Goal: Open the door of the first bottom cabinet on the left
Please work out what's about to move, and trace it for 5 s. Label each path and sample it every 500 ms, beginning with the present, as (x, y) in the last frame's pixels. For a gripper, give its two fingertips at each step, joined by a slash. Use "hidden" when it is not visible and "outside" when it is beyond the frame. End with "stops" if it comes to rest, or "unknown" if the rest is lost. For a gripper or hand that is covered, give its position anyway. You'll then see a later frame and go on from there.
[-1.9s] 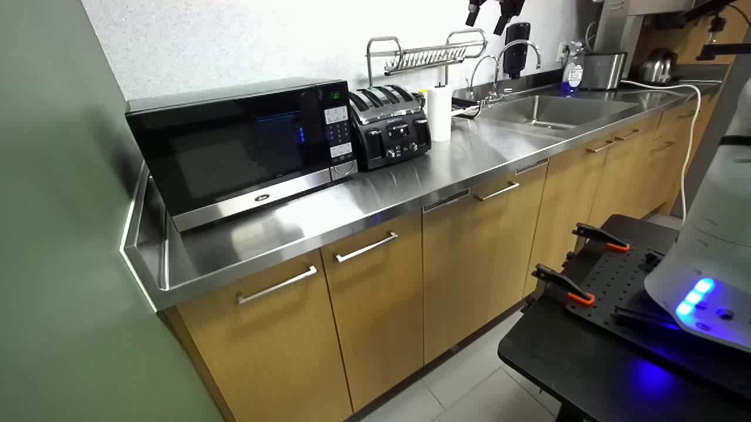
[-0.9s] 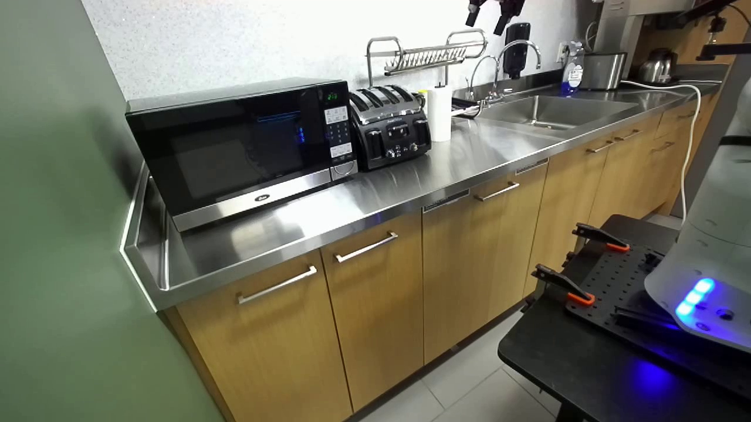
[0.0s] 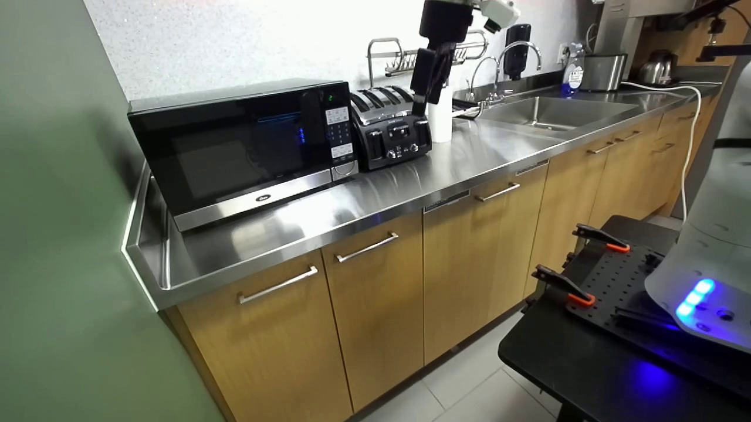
gripper: (430, 102)/(417, 113) (429, 130)/(423, 150) (431, 140)/(426, 167) (423, 192)/(423, 236) (414, 199)/(416, 245) (402, 186)/(408, 234) (367, 209)/(375, 252) (353, 254)/(365, 289) (350, 253)/(361, 288) (336, 262)/(345, 292) (326, 269)/(335, 298)

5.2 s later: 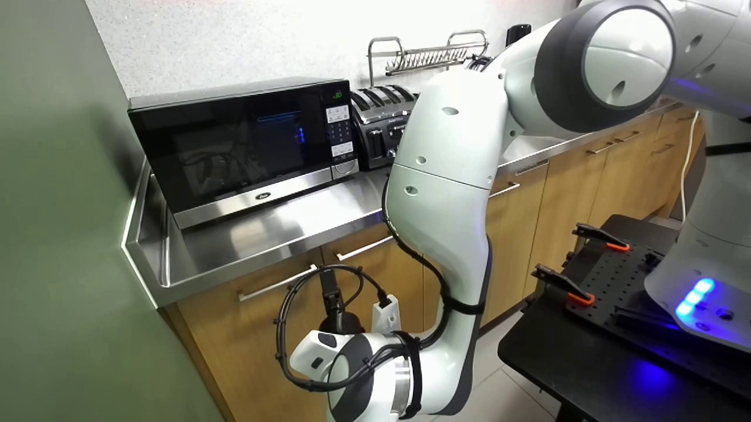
wooden cabinet door with metal handle: (278, 353) (278, 353) (278, 353) (278, 353) (278, 353) (278, 353) (278, 353) (278, 353) (279, 355) (280, 358) (274, 377)
gripper: (326, 269)/(335, 298) (324, 266)/(332, 295) (323, 264)/(330, 293) (323, 264)/(331, 293) (314, 260)/(321, 288) (307, 256)/(312, 278) (301, 267)/(304, 280) (301, 271)/(302, 275) (301, 273)/(302, 277) (303, 286)/(304, 290) (278, 346)/(280, 351)

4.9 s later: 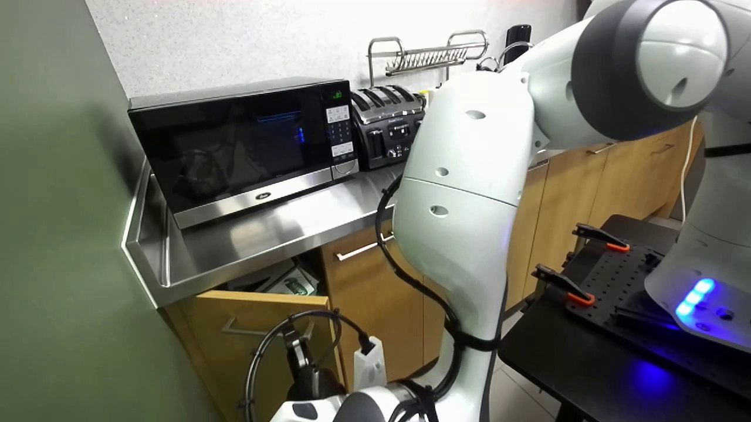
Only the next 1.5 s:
wooden cabinet door with metal handle: (277, 374) (268, 386) stops
gripper: (289, 329)/(291, 333) (284, 357)/(296, 376) (275, 363)/(305, 398) (273, 309)/(302, 361)

